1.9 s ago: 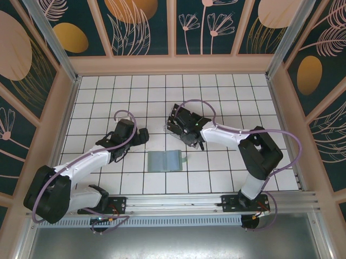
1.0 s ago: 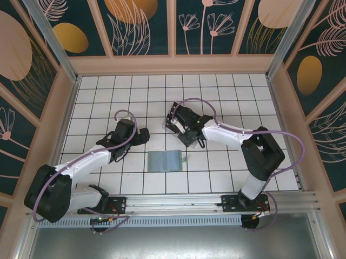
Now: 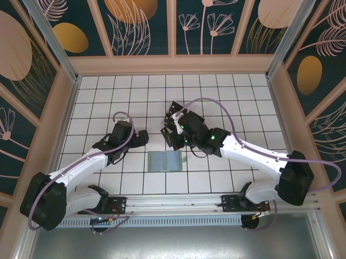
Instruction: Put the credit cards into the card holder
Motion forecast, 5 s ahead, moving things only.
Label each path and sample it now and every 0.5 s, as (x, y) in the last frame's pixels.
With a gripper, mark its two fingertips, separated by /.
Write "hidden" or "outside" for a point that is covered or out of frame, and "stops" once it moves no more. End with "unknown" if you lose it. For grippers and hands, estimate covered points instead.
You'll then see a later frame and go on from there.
black credit card: (167, 137) (171, 154) (171, 154) (172, 157) (174, 158) (172, 156) (169, 157) (168, 158) stops
robot's left gripper: (126, 137)/(144, 134) (131, 149)/(149, 149) (133, 154)/(152, 155) (133, 156)/(151, 158) (131, 157)/(149, 158) (130, 158)/(149, 158) (130, 158)/(149, 158) (130, 158)/(148, 158) (130, 158)/(148, 158) (129, 158)/(148, 158) (133, 157)/(152, 157)
robot's right gripper: (171, 136)/(171, 136) (175, 153)/(175, 153) (175, 154)/(175, 154) (177, 157)/(177, 157) (178, 158)/(178, 158) (175, 154)/(175, 154) (173, 156)/(173, 156) (172, 157)/(172, 157) (171, 159)/(171, 159) stops

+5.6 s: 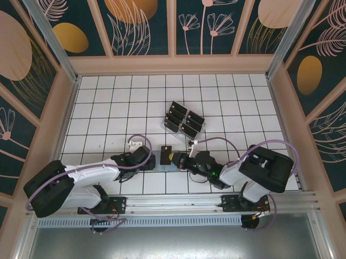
robot's right gripper: (171, 155)/(171, 155) (173, 157)/(173, 157) (175, 159)/(175, 159) (176, 160)/(176, 160) (175, 158)/(175, 158) (174, 157)/(174, 157) (176, 160)/(176, 160) (176, 160)/(176, 160) (174, 157)/(174, 157) (172, 158)/(172, 158) (170, 159)/(170, 159)

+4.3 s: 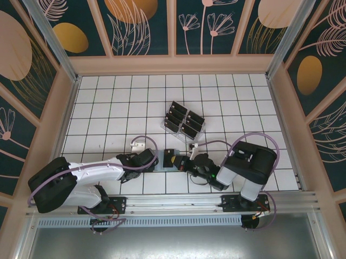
black credit card: (169, 158) (167, 159) (166, 160) (165, 160) (165, 160) (165, 160) (165, 160) (165, 160) (164, 160) (162, 160) (160, 160)
robot's right gripper: (173, 158)/(173, 158) (171, 158)/(171, 158) (170, 159)/(170, 159) (169, 159)/(169, 159) (170, 160)/(170, 160) (170, 160)/(170, 160) (170, 160)/(170, 160) (170, 160)/(170, 160) (169, 160)/(169, 160) (168, 160)/(168, 160) (163, 158)/(164, 159)

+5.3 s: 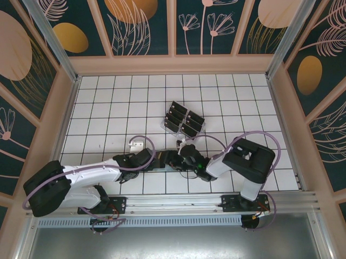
robot's left gripper: (130, 158)/(149, 158) (126, 151)/(146, 149) (126, 154)/(145, 152) (125, 157)/(144, 157) (127, 159)/(146, 158) (126, 157)/(145, 156) (123, 157)/(142, 156) (122, 158)/(141, 158) (122, 158)/(141, 158) (122, 159)/(142, 158) (122, 154)/(142, 153)

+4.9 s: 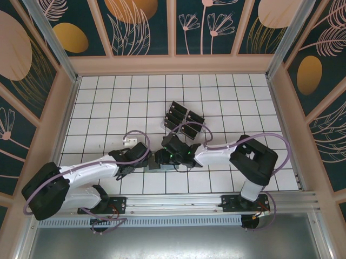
robot's left gripper: (122, 156)/(142, 156) (122, 153)/(142, 152) (125, 153)/(144, 153) (125, 156)/(144, 156) (125, 157)/(145, 157) (126, 157)/(145, 157) (126, 157)/(145, 157) (132, 152)/(151, 152) (137, 153)/(156, 153) (138, 157)/(156, 159) (142, 157)/(160, 159)
robot's right gripper: (157, 158)/(162, 158) (164, 160)/(169, 160) (165, 158)/(170, 159) (164, 159)/(167, 159) (164, 160)/(166, 161) (162, 160)/(164, 161) (160, 157)/(165, 157) (170, 151)/(177, 151) (172, 154)/(178, 153) (168, 154)/(174, 154) (166, 154)/(172, 155)

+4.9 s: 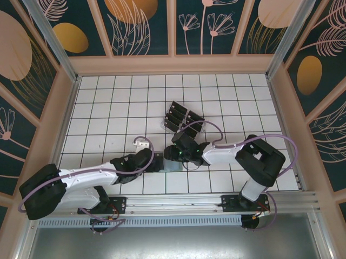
robot's left gripper: (141, 157)/(159, 159) (145, 160)/(163, 163) (146, 159)/(164, 163) (144, 160)/(162, 164) (144, 160)/(162, 163) (144, 160)/(162, 163) (136, 155)/(154, 154) (130, 156)/(149, 154) (133, 154)/(153, 153) (131, 146)/(151, 145) (132, 144)/(151, 143)
robot's right gripper: (166, 154)/(172, 155) (166, 153)/(172, 155) (166, 153)/(172, 155) (165, 153)/(171, 155) (170, 149)/(176, 151) (168, 154)/(174, 156) (157, 151)/(163, 153) (150, 150)/(157, 151) (176, 122)/(183, 122) (187, 129)/(192, 127) (188, 128)/(193, 126)

